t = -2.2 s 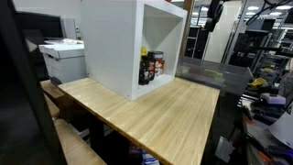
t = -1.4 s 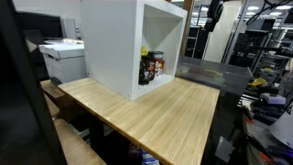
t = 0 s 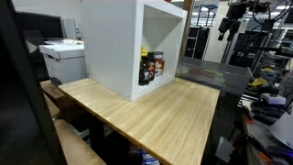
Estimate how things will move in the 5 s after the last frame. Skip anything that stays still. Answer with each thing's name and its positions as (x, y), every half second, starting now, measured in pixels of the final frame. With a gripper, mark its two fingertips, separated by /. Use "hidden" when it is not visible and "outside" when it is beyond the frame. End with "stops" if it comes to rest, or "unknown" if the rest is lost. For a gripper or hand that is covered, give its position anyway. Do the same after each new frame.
gripper: (228, 41)/(220, 40) (229, 42)/(221, 43) (229, 42)/(221, 43) (230, 42)/(222, 44) (229, 42)/(221, 46) (218, 42)/(212, 46) (209, 46)/(205, 49) (209, 50)/(205, 53) (209, 51)/(205, 54) (208, 54)/(205, 58) (202, 60)/(200, 64)

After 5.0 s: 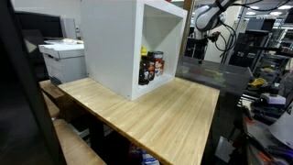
gripper: (202, 60)/(200, 64) (196, 64)/(195, 68) (196, 69)/(196, 72) (197, 70)/(197, 72) (196, 70)/(196, 72) (196, 69)/(195, 72) (197, 67)/(196, 72) (198, 67)/(196, 72) (200, 67)/(197, 72) stops

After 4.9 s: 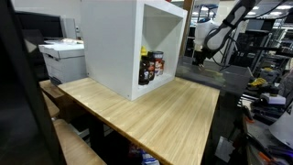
gripper: (201, 65)/(196, 71) (202, 65)/(195, 71) (204, 65)/(199, 71) (207, 61)/(202, 67) (204, 57)/(201, 63) (200, 55)/(197, 61) (196, 57)/(195, 63) (192, 63)/(191, 68) (191, 65)/(191, 70) (192, 68)/(192, 70) (194, 68)/(194, 69)

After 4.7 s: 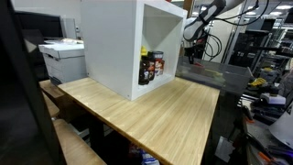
gripper: (193, 69)/(193, 69) (195, 68)/(195, 68) (195, 67)/(194, 67) (193, 66)/(193, 67) (193, 66)/(192, 67) (193, 64)/(193, 65) (194, 64)/(192, 65) (196, 63)/(191, 67) (199, 62)/(194, 69) (200, 63)/(198, 69) (199, 67)/(199, 71)

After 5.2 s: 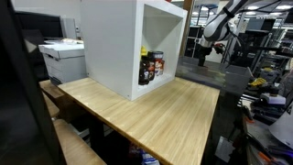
gripper: (199, 67)/(199, 71) (199, 67)/(198, 70) (200, 67)/(198, 70) (200, 67)/(197, 71) (202, 69)/(199, 72) (208, 69)/(206, 73) (210, 68)/(207, 71) (207, 65)/(206, 68) (205, 67)/(204, 70) (204, 69)/(203, 72) (202, 69)/(201, 72)

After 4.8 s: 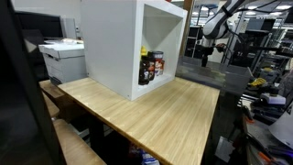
red mug: (204, 71) (202, 71) (203, 71) (204, 71) (208, 68) (210, 65) (206, 60) (204, 57) (206, 55) (205, 52) (202, 51)
gripper: (203, 68)/(202, 72) (200, 71)/(200, 73) (200, 73)/(200, 73) (204, 73)/(204, 74) (210, 73)/(210, 73) (210, 68)/(210, 68) (206, 63)/(206, 63) (204, 60)/(204, 61) (207, 58)/(207, 59) (207, 55)/(208, 56) (204, 54)/(205, 55)

